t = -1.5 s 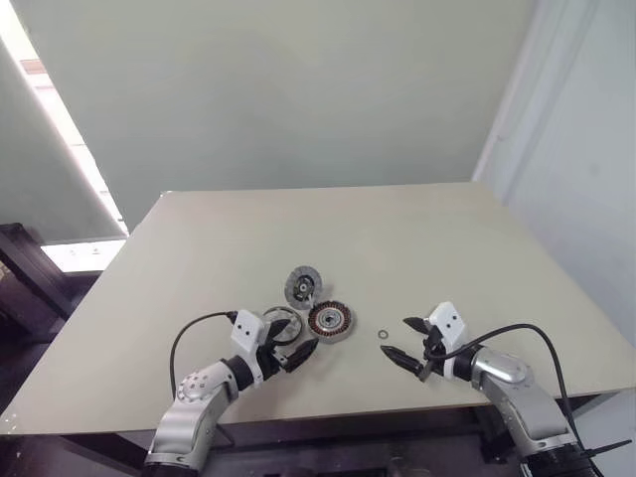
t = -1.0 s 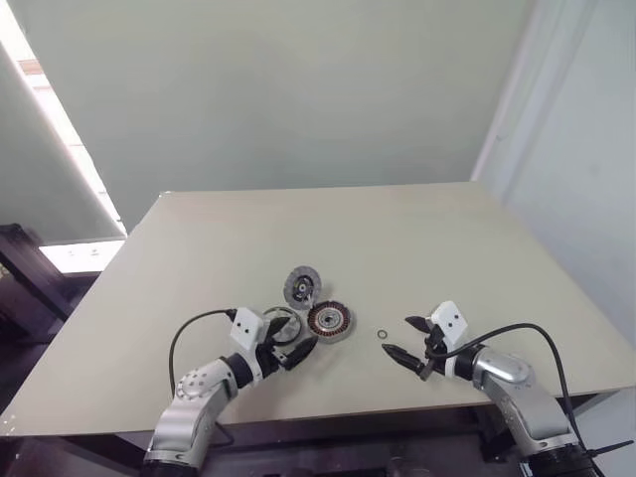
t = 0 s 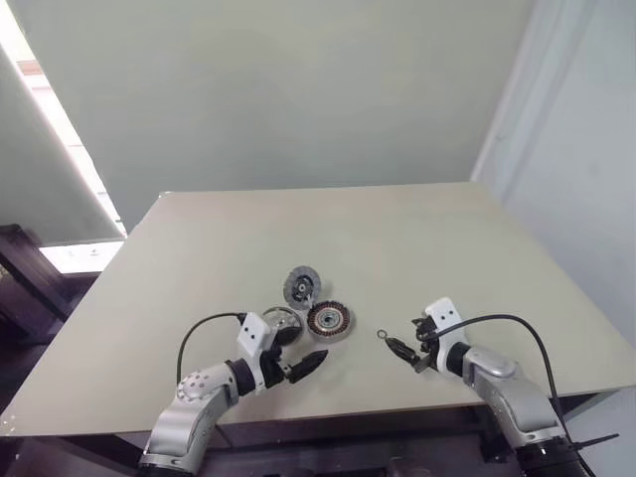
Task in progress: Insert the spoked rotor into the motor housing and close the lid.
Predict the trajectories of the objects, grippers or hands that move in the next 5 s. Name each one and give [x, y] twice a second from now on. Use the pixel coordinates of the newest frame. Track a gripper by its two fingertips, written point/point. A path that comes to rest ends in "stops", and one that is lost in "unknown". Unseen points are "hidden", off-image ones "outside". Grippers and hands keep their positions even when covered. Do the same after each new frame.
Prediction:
small dark ring washer: [383, 334] [383, 334] [383, 334] [382, 335] [353, 312] [332, 310] [328, 316] stops
left gripper: [300, 329]/[328, 351] [303, 331]/[330, 353] [306, 333]/[332, 356] [306, 333]/[332, 356] [294, 330]/[319, 351] [287, 331]/[314, 351] stops
right gripper: [385, 338]/[411, 321] [377, 338]/[402, 322] [369, 338]/[392, 324] [377, 336]/[383, 332] [349, 313]/[354, 308] [329, 311]/[334, 306] [325, 317]/[330, 312] stops

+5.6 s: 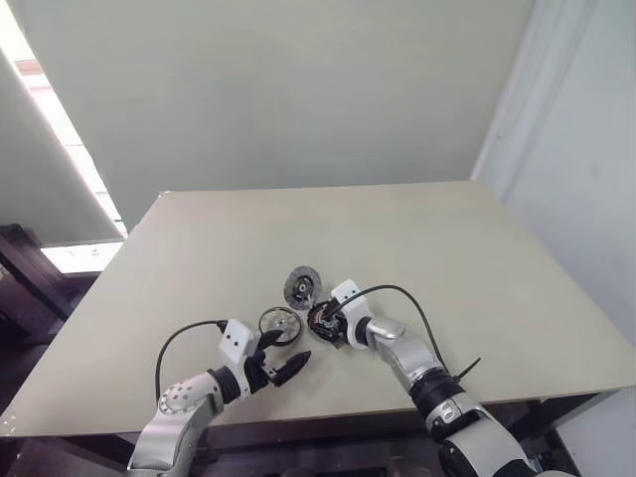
small dark ring washer: [328, 319] [328, 319] [328, 319] [328, 319] [328, 319] [328, 319] [328, 319] [331, 318] [341, 313] hidden hidden
motor housing with copper coils: [329, 322] [329, 322] [329, 322] [329, 322] [329, 322] [329, 322] [329, 322] [331, 321] [341, 320] [343, 342] [338, 349]
round grey motor lid: [302, 287] [302, 287] [302, 287] [302, 287] [302, 287] [302, 287] [302, 287] [309, 284] [339, 278] [344, 297] [337, 303]
left gripper: [283, 331]/[311, 351] [283, 331]/[311, 351] [283, 331]/[311, 351] [286, 333]/[299, 343] [287, 334]/[291, 338] [286, 334]/[290, 337] [284, 334]/[288, 337] [283, 335]/[287, 338] stops
right gripper: [310, 324]/[326, 303] [312, 324]/[329, 305] [321, 328]/[335, 310] [329, 330]/[339, 309] [333, 335]/[342, 309] [334, 343]/[343, 311] [334, 349]/[344, 314] [337, 347]/[347, 317] [339, 345]/[347, 320] [338, 365]/[349, 332] [324, 374]/[342, 334]

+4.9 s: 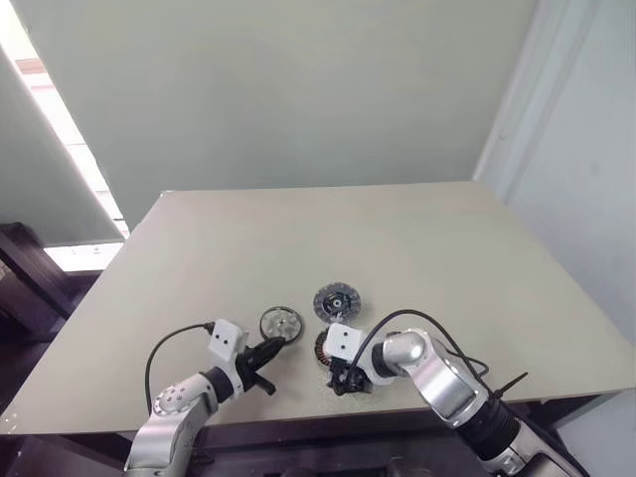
spoked metal rotor: [281, 326] [281, 326] [281, 326] [283, 325] [283, 330] [282, 341] [320, 340] [335, 342] [337, 343] stops
left gripper: [282, 337]/[286, 340] [267, 347]/[274, 349] [277, 326]/[278, 332] [280, 317]/[280, 325] [275, 321]/[275, 327] [268, 327]/[269, 332] [307, 325]/[307, 331] [323, 326]/[325, 332] [325, 327]/[326, 333] [327, 316]/[322, 331] [341, 312]/[331, 327]
right gripper: [328, 381]/[345, 337] [309, 349]/[333, 324] [318, 351]/[340, 326] [321, 350]/[342, 326] [334, 356]/[354, 327] [353, 368]/[371, 330] [363, 374]/[382, 338] [364, 374]/[384, 339] stops

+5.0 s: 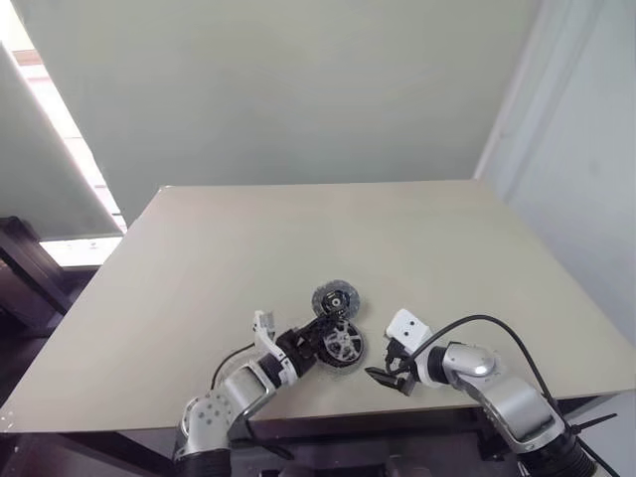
spoked metal rotor: [341, 343] [334, 338] [334, 338] [338, 337] [338, 337] [346, 334] [363, 349] [359, 347] stops
left gripper: [341, 312]/[331, 327] [325, 287]/[322, 293] [302, 292]/[299, 298] [308, 314]/[305, 321] [333, 325]/[327, 332] [327, 329]/[325, 337] [327, 334]/[321, 342] [324, 336]/[319, 343] [347, 330]/[343, 339] [368, 337]/[359, 345] [364, 341]/[356, 346]
right gripper: [365, 369]/[385, 335] [365, 365]/[386, 332] [360, 365]/[381, 331] [354, 367]/[373, 330] [356, 368]/[375, 331] stops

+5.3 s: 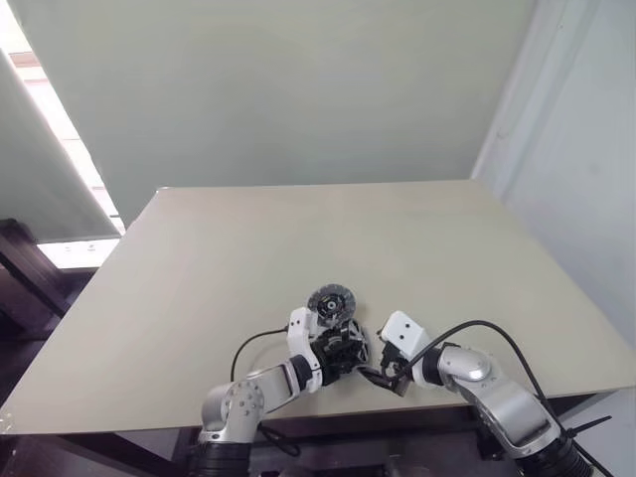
spoked metal rotor: [355, 343] [342, 337] [335, 343] [335, 346] [332, 348] [328, 350] [326, 351] [324, 352] stops
motor housing with copper coils: [340, 352] [334, 353] [333, 356] [333, 357] [332, 357] [330, 357] [328, 357] [325, 356] stops
round grey motor lid: [332, 305] [341, 308] [348, 311] [348, 311] [347, 311] [348, 313] [350, 317] [352, 319] stops
left gripper: [362, 343]/[354, 347] [345, 336]/[342, 341] [337, 340]/[334, 346] [336, 342]/[333, 349] [339, 342]/[335, 349] [341, 346]/[335, 355] [326, 346]/[327, 355] [300, 341]/[316, 351] [284, 338]/[306, 347] [280, 333]/[292, 340] [277, 328]/[277, 332]
right gripper: [357, 369]/[377, 333] [357, 369]/[376, 333] [357, 369]/[376, 335] [358, 370]/[377, 335] [358, 371]/[378, 335] [358, 371]/[378, 335] [356, 373]/[376, 338] [353, 376]/[373, 342] [349, 375]/[368, 344] [335, 360]/[347, 342] [321, 346]/[327, 341]

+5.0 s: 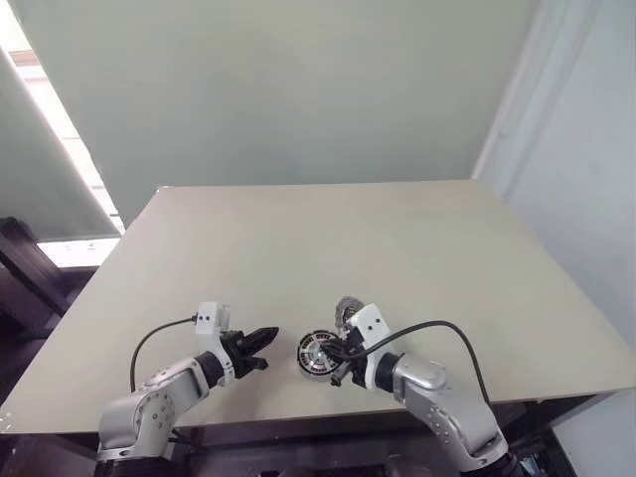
round grey motor lid: [353, 321] [353, 321] [353, 321] [353, 321] [351, 321] [360, 328] [366, 333] [367, 334] hidden hidden [365, 334]
left gripper: [277, 328]/[277, 332] [280, 328]/[280, 332] [283, 330]/[283, 334] [282, 332]/[282, 336] [285, 333]/[284, 337] [285, 334]/[285, 338] [286, 334]/[285, 338] stops
right gripper: [321, 346]/[327, 341] [316, 358]/[329, 342] [312, 373]/[333, 344] [328, 388]/[338, 352] [327, 381]/[335, 350] [325, 375]/[333, 346] [322, 372]/[332, 343] [314, 370]/[329, 339] [296, 355]/[318, 329] [343, 349]/[361, 325] [372, 345]/[387, 322]

